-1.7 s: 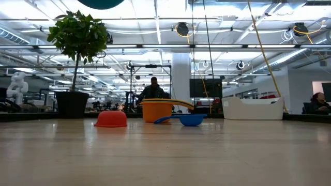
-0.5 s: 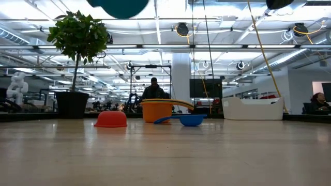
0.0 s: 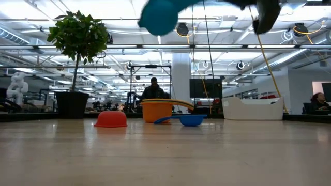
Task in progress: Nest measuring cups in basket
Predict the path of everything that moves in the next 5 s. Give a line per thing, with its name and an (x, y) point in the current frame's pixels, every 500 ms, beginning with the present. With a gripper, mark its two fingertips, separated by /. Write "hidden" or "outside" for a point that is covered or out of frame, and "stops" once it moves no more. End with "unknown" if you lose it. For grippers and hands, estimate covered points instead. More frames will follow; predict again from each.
teal measuring cup: (167, 12) (171, 31) (167, 52) (158, 73) (158, 83) (159, 90) (159, 91) (160, 92) (161, 99) (161, 105) (161, 105)
robot's left gripper: outside outside (138, 16)/(143, 17) (136, 38)/(140, 40) stops
robot's right gripper: outside (203, 18)/(203, 18) (194, 38)/(194, 38) (182, 62)/(182, 62) (180, 71)/(180, 71) (182, 77)/(182, 77) (182, 79)/(181, 76) (182, 81)/(182, 75) (186, 89)/(185, 83) (187, 89)/(186, 84) (184, 85)/(184, 86)

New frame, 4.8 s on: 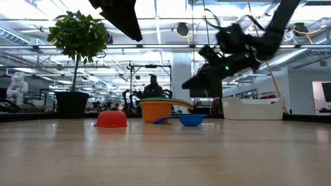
robot's left gripper: (136, 39)/(140, 41) (136, 39)/(141, 41) (136, 39)/(141, 41) (136, 39)/(141, 41) (136, 40)/(141, 42) (136, 39)/(141, 42) (136, 39)/(141, 42) (136, 39)/(141, 42) (136, 40)/(141, 42) (114, 49)/(120, 52) (84, 73)/(91, 79)
robot's right gripper: (184, 86)/(185, 85) (181, 82)/(181, 82) (184, 86)/(182, 86) (183, 104)/(182, 102) (184, 109)/(181, 107) (187, 106)/(184, 105) (186, 106)/(184, 106) (187, 107)/(185, 106) (187, 106)/(185, 105) (189, 80)/(187, 81) (206, 56)/(202, 58)

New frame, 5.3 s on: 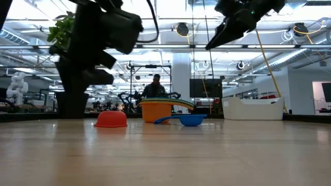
red measuring cup: (111, 119) (111, 119) (111, 119) (111, 119) (111, 119) (112, 119) (110, 117) (96, 117) (81, 119) stops
robot's left gripper: (67, 93)/(74, 100) (122, 88)/(126, 89) (128, 101)/(130, 101) (119, 114)/(118, 113) (117, 115)/(117, 114) (111, 125)/(111, 123) (113, 125)/(112, 123) (124, 122)/(124, 122) (124, 105)/(124, 105) (129, 99)/(129, 97) (132, 90)/(135, 91)
robot's right gripper: (212, 46)/(208, 48) (226, 55)/(220, 58) (230, 44)/(225, 48) (230, 43)/(225, 47) (230, 43)/(225, 47) (230, 43)/(225, 47) (230, 43)/(225, 47) (230, 43)/(225, 47) (229, 42)/(224, 46) (227, 44)/(222, 48) (222, 43)/(218, 46)

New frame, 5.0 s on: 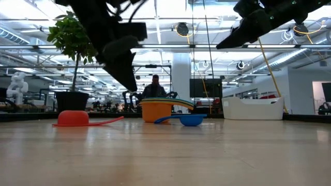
red measuring cup: (81, 119) (81, 119) (81, 119) (81, 119) (81, 115) (80, 109) (95, 85) (127, 47) (139, 36) stops
robot's left gripper: (132, 90)/(135, 91) (126, 113)/(129, 125) (124, 109)/(131, 120) (116, 113)/(124, 123) (115, 120)/(117, 123) (115, 119)/(115, 120) (128, 93)/(128, 93) (159, 27)/(159, 27) (168, 19)/(168, 19) stops
robot's right gripper: (222, 43)/(218, 46) (221, 41)/(218, 45) (221, 41)/(218, 45) (221, 41)/(218, 45) (221, 41)/(218, 45) (221, 41)/(218, 45) (221, 41)/(218, 45) (219, 21)/(212, 29) (204, 12)/(195, 21) (180, 17)/(174, 26) (174, 15)/(171, 22)

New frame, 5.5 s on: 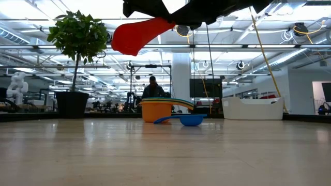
red measuring cup: (139, 36) (143, 39) (149, 51) (151, 56) (156, 56) (165, 58) (164, 65) (160, 74) (157, 80) (158, 82) (158, 85)
robot's left gripper: (168, 19)/(169, 19) (166, 19)/(170, 15) (159, 16)/(168, 10) (144, 17)/(152, 13) (135, 22)/(143, 21) (136, 23)/(144, 21) (136, 24)/(144, 23) stops
robot's right gripper: (173, 18)/(172, 19) (173, 21)/(173, 21) (174, 33)/(174, 33) (176, 38)/(176, 38) (179, 45)/(179, 45) (189, 47)/(189, 47) (186, 56)/(186, 56) (179, 57)/(179, 57) (182, 66)/(182, 66) (183, 68)/(183, 68) (183, 71)/(183, 71)

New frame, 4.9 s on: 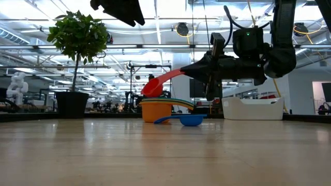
red measuring cup: (158, 84) (158, 86) (160, 91) (160, 93) (162, 101) stops
robot's left gripper: (136, 26)/(144, 25) (136, 26)/(144, 25) (136, 26)/(144, 25) (136, 26)/(144, 25) (136, 26)/(144, 25) (135, 27)/(144, 26) (133, 37)/(141, 37) stops
robot's right gripper: (183, 71)/(183, 71) (183, 73)/(183, 73) (184, 77)/(184, 79) (184, 75)/(184, 82) (188, 81)/(190, 91) (189, 83)/(191, 90) (193, 92)/(195, 92) (191, 89)/(191, 90) (186, 99)/(187, 99) (183, 114)/(183, 111) (183, 109)/(183, 108)

